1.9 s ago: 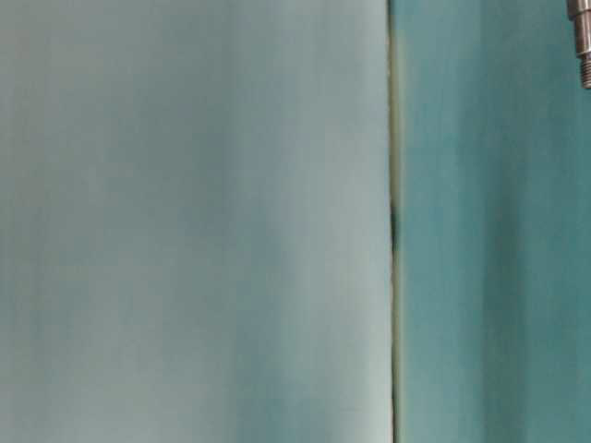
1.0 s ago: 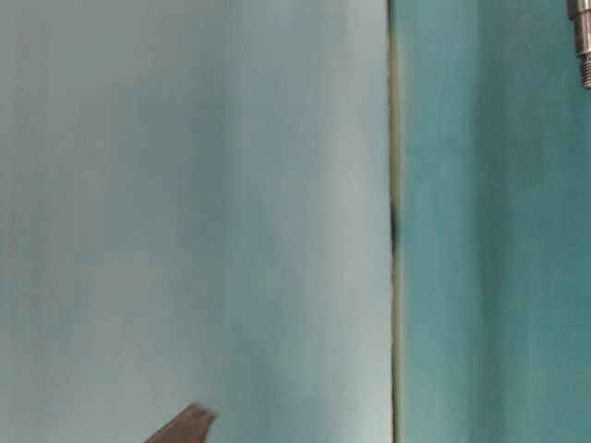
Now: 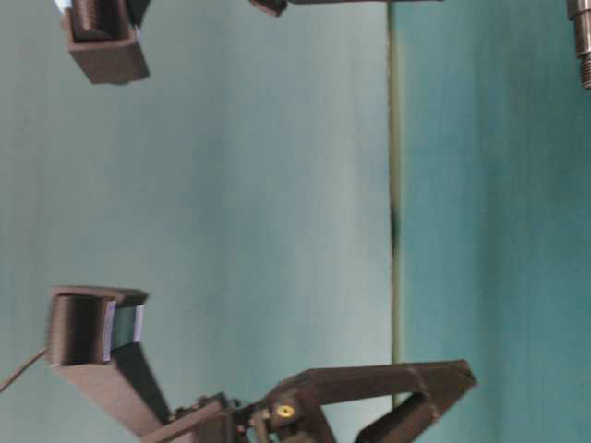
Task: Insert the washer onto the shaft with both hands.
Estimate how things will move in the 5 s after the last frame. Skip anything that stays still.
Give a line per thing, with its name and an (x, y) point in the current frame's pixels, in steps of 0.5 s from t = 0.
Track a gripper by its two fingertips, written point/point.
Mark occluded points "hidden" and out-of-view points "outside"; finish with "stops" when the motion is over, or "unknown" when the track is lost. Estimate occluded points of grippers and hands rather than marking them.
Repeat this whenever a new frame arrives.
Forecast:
left gripper: (475, 380)/(464, 364) (501, 384)/(491, 367) (574, 381)/(531, 360) (589, 365)/(570, 342) (589, 362)/(582, 337) (589, 363)/(589, 335) (589, 364)/(589, 335) (589, 363)/(589, 335) (589, 363)/(589, 336) (589, 357)/(589, 340) (589, 353)/(589, 344)
right gripper: (452, 0)/(441, 0) (499, 0)/(481, 5) (541, 0)/(502, 20) (574, 0)/(525, 31) (584, 0)/(539, 30) (589, 0)/(552, 27) (589, 0)/(560, 25) (589, 0)/(565, 24) (589, 0)/(566, 23) (589, 0)/(572, 19) (589, 0)/(580, 12)

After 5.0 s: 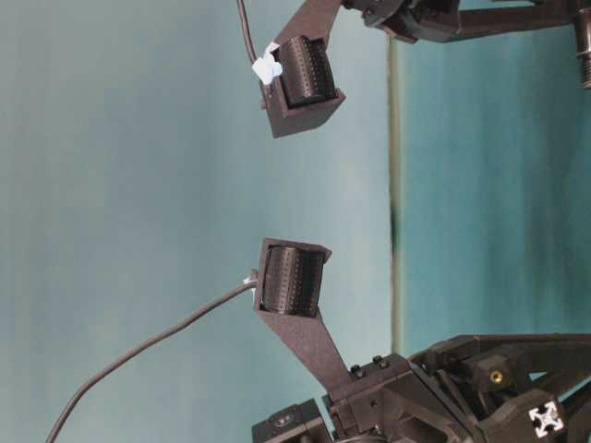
threaded steel shaft: (584, 40) (585, 40) (585, 41) (584, 42) (583, 42) (582, 42) (569, 46) (525, 60) (514, 49) (526, 68) (517, 76)
silver ring washer: hidden hidden hidden hidden hidden hidden (589, 331) (520, 301) (433, 249) (449, 222) (465, 196)
left gripper: (589, 353)/(589, 344) (589, 353)/(589, 344) (589, 353)/(589, 344) (589, 353)/(589, 344) (589, 353)/(589, 343) (589, 348)/(589, 339) (589, 335)/(584, 327) (531, 304)/(512, 296) (443, 248)/(429, 246) (457, 220)/(444, 219) (474, 193)/(461, 194)
right gripper: (589, 0)/(580, 12) (589, 1)/(582, 11) (589, 3)/(581, 13) (589, 4)/(580, 14) (589, 5)/(580, 15) (589, 5)/(579, 15) (585, 8)/(568, 18) (558, 18)/(539, 27) (552, 9)/(535, 17) (569, 30)/(551, 35) (563, 40)/(544, 45)

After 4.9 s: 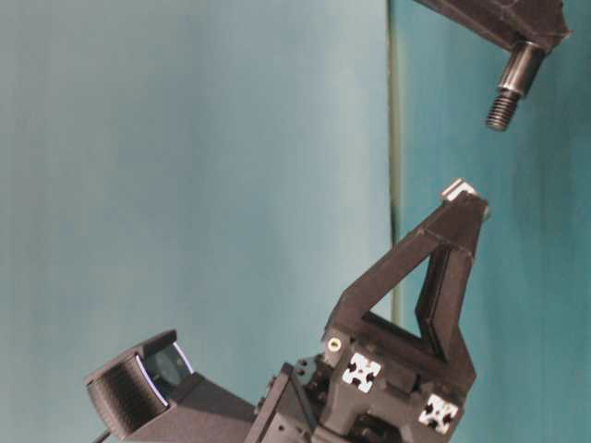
threaded steel shaft: (518, 74) (513, 85) (509, 90) (505, 97) (506, 105) (513, 109) (521, 109) (526, 108) (526, 117) stops
silver ring washer: (465, 200) (463, 180) (475, 155) (486, 137) (499, 128) (515, 116) (530, 101) (536, 96) (534, 104) stops
left gripper: (475, 197)/(462, 197) (470, 174)/(459, 177) (483, 149)/(472, 152) (495, 129)/(483, 134) (509, 117)/(496, 124) (526, 103)/(512, 111) (543, 88)/(528, 97) (551, 82)/(534, 92) (562, 78)/(530, 95) (558, 85)/(523, 100) (521, 207)/(482, 212)
right gripper: (563, 38)/(545, 42) (560, 51)/(541, 54) (556, 57)/(537, 60) (552, 65)/(534, 68) (552, 72)/(535, 75) (556, 74)/(538, 78) (568, 77)/(549, 80) (575, 76)/(554, 80) (571, 83)/(551, 87) stops

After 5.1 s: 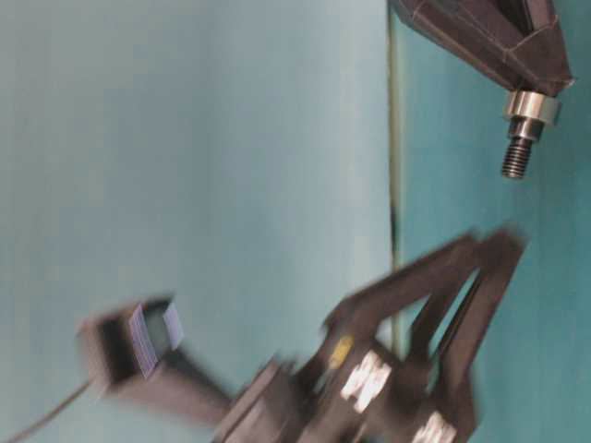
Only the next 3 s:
left gripper: (513, 234)/(473, 237) (457, 349)/(427, 329) (444, 375)/(417, 350) stops

